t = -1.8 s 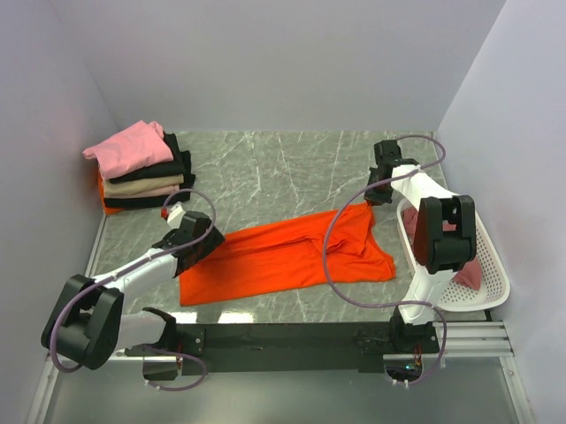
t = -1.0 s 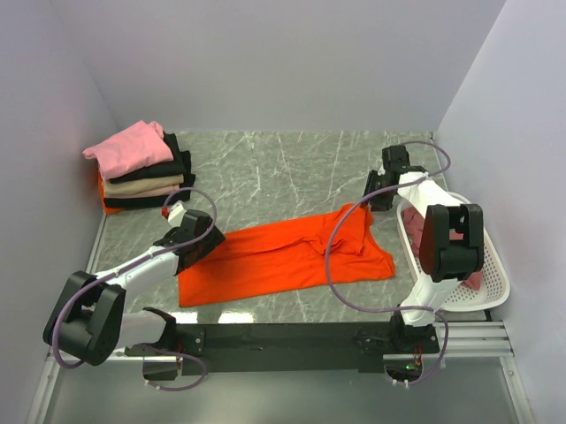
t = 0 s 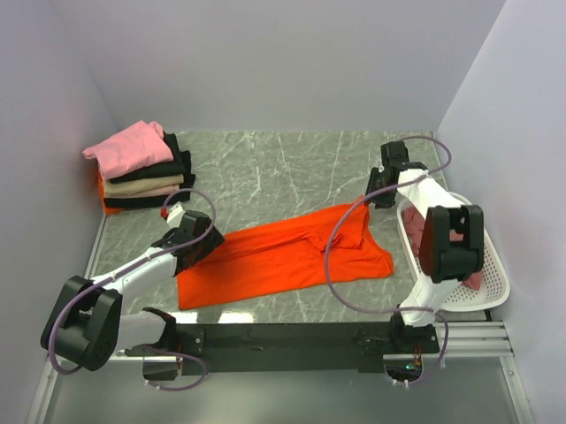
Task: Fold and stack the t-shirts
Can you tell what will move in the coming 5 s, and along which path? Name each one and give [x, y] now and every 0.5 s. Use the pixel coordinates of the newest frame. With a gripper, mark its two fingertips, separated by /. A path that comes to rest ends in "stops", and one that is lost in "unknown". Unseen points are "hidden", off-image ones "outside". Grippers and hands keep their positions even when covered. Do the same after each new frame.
orange t-shirt: [287, 255] [287, 255] [287, 255] [287, 255] [287, 255] [287, 255] [287, 254] [287, 247] [289, 243] [291, 244] [294, 246]
robot's left gripper: [201, 252]/[220, 237] [207, 243]/[227, 230] [211, 245]/[232, 232] [210, 248]/[231, 235] [209, 249]/[231, 236] [209, 252]/[231, 240] [212, 254]/[233, 241] [226, 264]/[244, 251] [243, 286]/[259, 273] [240, 289]/[262, 281] [257, 291]/[280, 287]
robot's right gripper: [365, 203]/[375, 206] [340, 230]/[351, 230] [324, 230]/[335, 230] [322, 247]/[333, 247] [327, 253]/[338, 253] [329, 246]/[340, 247] [332, 249]/[343, 250] [326, 219]/[337, 220] [312, 188]/[322, 189] [320, 171]/[331, 172] [320, 207]/[331, 208]

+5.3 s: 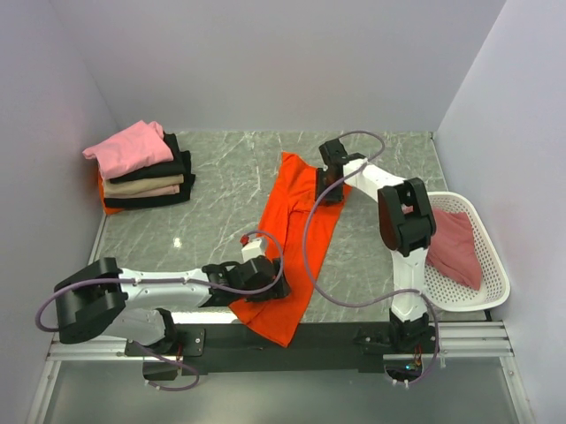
orange t-shirt: [295, 246] [297, 243] [301, 236] [301, 236] [301, 236] [301, 236] [301, 236] [301, 236] [300, 236] [298, 234] [296, 223]
robot's left gripper: [267, 293]/[290, 290] [286, 294]/[310, 291] [300, 277]/[324, 275] [264, 293]/[288, 290] [267, 316]/[292, 315] [265, 322]/[287, 320] [264, 322]/[282, 320] [270, 323]/[283, 321] [275, 322]/[277, 322] [272, 320]/[272, 320] [275, 285]/[275, 285]
robot's right gripper: [316, 203]/[327, 204] [309, 185]/[319, 187] [301, 176]/[310, 177] [325, 192]/[336, 192] [336, 271]/[347, 272] [336, 298]/[347, 300] [340, 311]/[351, 313] [337, 314]/[348, 316] [338, 316]/[345, 317] [334, 311]/[334, 311] [319, 277]/[319, 277]

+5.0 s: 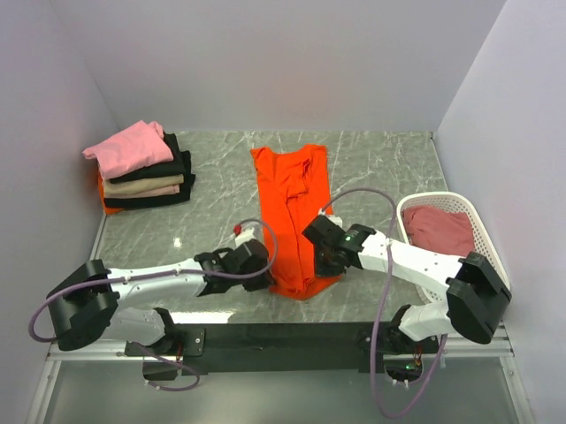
orange t-shirt: [296, 223] [296, 212] [296, 205] [296, 201] [296, 201] [296, 201] [296, 201] [296, 201] [296, 201] [296, 202] [295, 214]
robot's left gripper: [275, 282]/[275, 282] [278, 247]/[278, 247] [267, 221]/[267, 221] [267, 207]/[267, 207] [264, 201]/[267, 201] [258, 197]/[280, 193] [285, 225]/[306, 224] [264, 238]/[287, 235] [259, 252]/[280, 247] [265, 250]/[269, 249] [260, 261]/[260, 261]
robot's right gripper: [320, 275]/[320, 275] [323, 240]/[323, 240] [323, 209]/[323, 209] [323, 203]/[323, 203] [321, 199]/[325, 199] [316, 196]/[331, 196] [319, 228]/[334, 229] [327, 240]/[342, 241] [326, 243]/[341, 244] [330, 244]/[333, 244] [327, 257]/[327, 257]

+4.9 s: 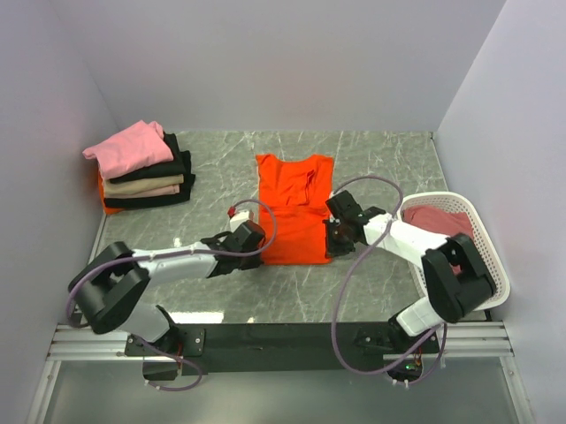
orange t-shirt: [294, 211] [297, 235] [302, 252] [302, 253] [303, 248] [303, 245] [303, 242] stops
robot's left gripper: [261, 259]/[261, 259] [262, 281]/[262, 281] [266, 295]/[266, 295] [270, 282]/[270, 282] [275, 249]/[275, 249] [271, 230]/[271, 230] [272, 216]/[272, 216] [261, 214]/[265, 213] [235, 205]/[260, 197] [249, 241]/[270, 232] [259, 247]/[277, 238]
robot's right gripper: [327, 256]/[327, 256] [329, 279]/[329, 279] [340, 299]/[340, 299] [340, 281]/[340, 281] [347, 252]/[347, 252] [335, 229]/[335, 229] [331, 218]/[331, 218] [328, 214]/[332, 214] [332, 197]/[346, 197] [315, 247]/[325, 247] [312, 247]/[322, 246]

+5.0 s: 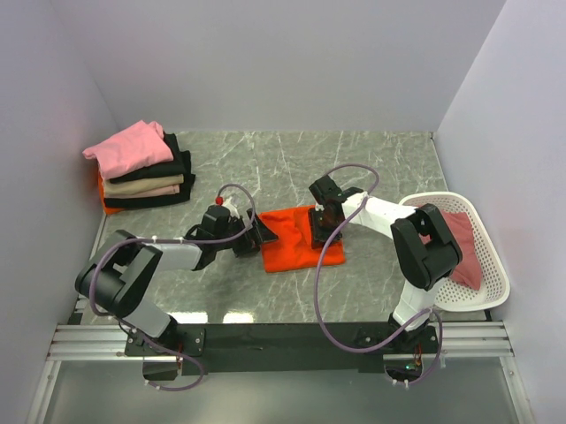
orange t-shirt: [302, 238] [301, 236] [300, 234] [283, 217] [238, 178] [184, 145] [148, 139] [137, 151] stops
robot's left gripper: [260, 247]/[277, 237] [275, 247]/[291, 239] [283, 245]/[285, 244] [269, 213]/[269, 213] [228, 169]/[228, 169] [179, 122]/[180, 121] [127, 125]/[128, 125] [119, 160]/[119, 160] [106, 169]/[120, 161] [87, 168]/[116, 149] [157, 190]/[187, 177]
robot's right gripper: [312, 247]/[322, 246] [311, 247]/[320, 246] [309, 247]/[319, 247] [307, 238]/[319, 237] [311, 188]/[328, 188] [309, 194]/[326, 194] [307, 197]/[323, 197] [308, 203]/[324, 203] [312, 202]/[328, 201] [317, 204]/[334, 202] [326, 199]/[344, 198]

